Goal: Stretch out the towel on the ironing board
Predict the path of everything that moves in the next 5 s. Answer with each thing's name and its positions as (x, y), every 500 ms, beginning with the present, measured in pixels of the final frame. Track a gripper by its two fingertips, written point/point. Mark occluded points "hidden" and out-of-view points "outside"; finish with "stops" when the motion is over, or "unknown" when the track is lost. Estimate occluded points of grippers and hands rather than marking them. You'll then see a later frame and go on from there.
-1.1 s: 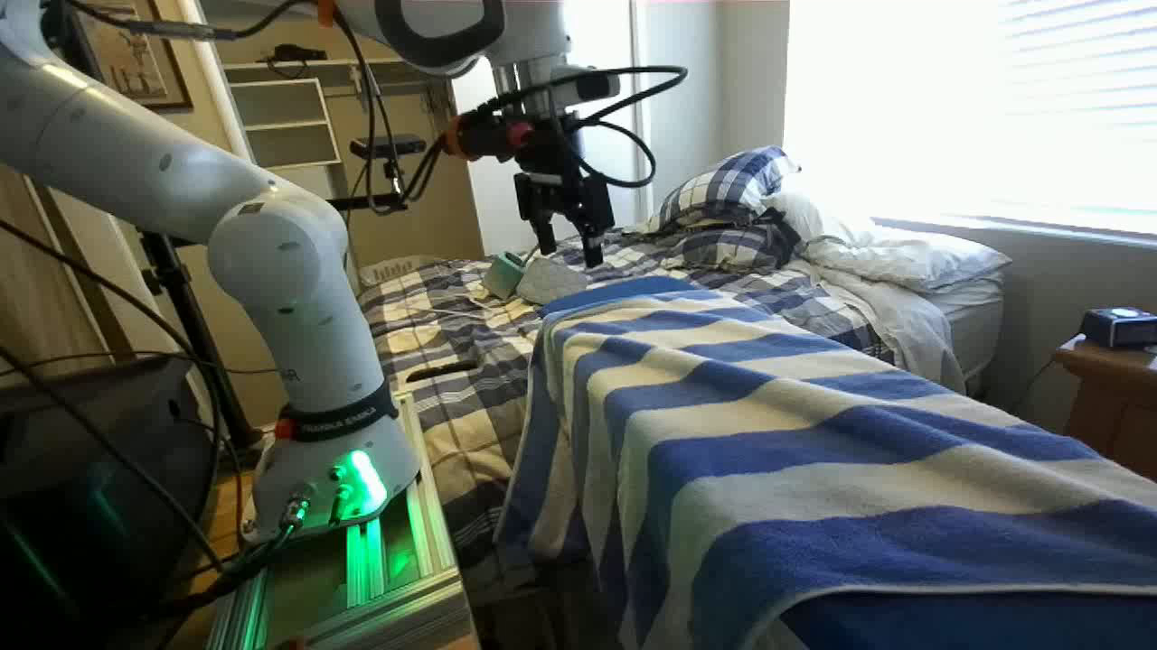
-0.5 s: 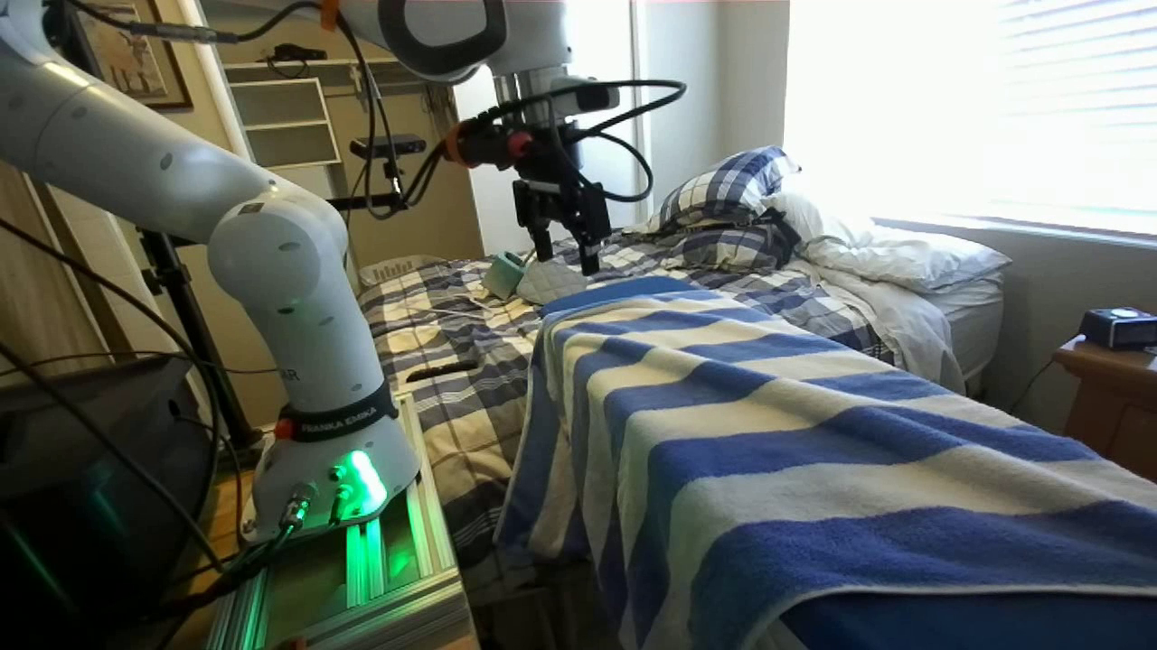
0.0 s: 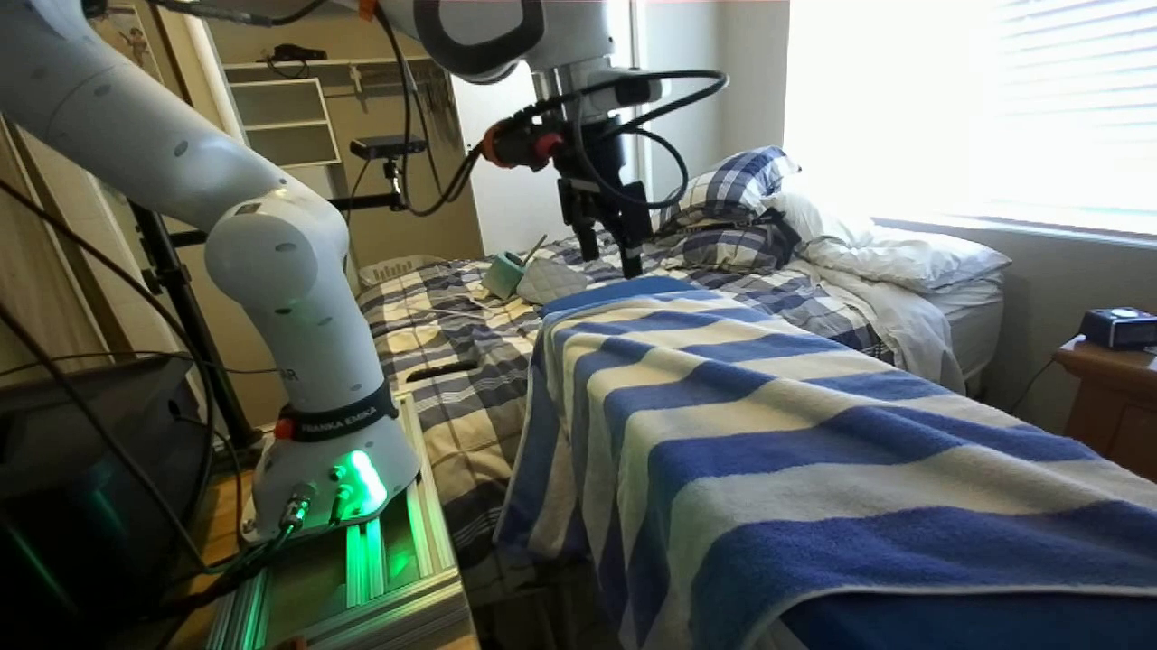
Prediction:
gripper: (632, 276)/(593, 261) (739, 325)/(700, 303) (870, 371)/(822, 340) (989, 433)/(927, 394) (1002, 436)/(938, 396) (981, 433)/(923, 393) (1003, 454)/(948, 413) (1003, 454)/(979, 436) (1016, 441)/(1013, 438) (1071, 396)/(1067, 394) outside

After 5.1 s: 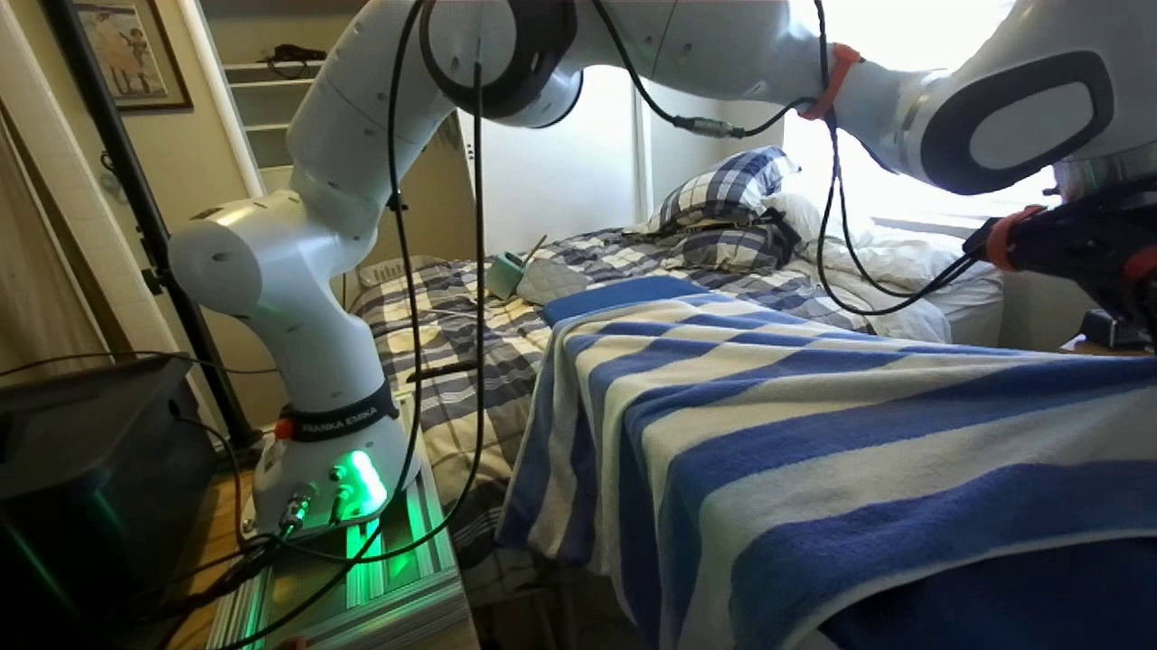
gripper: outside outside outside outside outside outside outside/(1136, 340) outside outside/(1149, 304) outside/(1142, 302) (1148, 392)/(1045, 332)

